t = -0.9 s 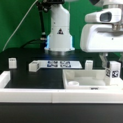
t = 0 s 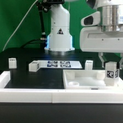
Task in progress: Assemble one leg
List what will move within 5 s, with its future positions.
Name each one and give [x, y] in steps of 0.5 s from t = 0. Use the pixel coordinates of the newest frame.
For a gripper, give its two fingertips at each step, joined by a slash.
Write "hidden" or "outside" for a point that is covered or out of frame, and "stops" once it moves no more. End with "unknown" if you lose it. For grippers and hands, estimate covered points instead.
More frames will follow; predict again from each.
gripper: [108, 68]/[118, 69] [111, 67]/[116, 69] [113, 67]/[116, 69] [104, 66]/[121, 69] [104, 68]/outside [102, 70]/outside [108, 70]/[119, 71] [108, 70]/[118, 71] [110, 69]/[115, 72] [112, 69]/[113, 71] [110, 68]/[112, 72]

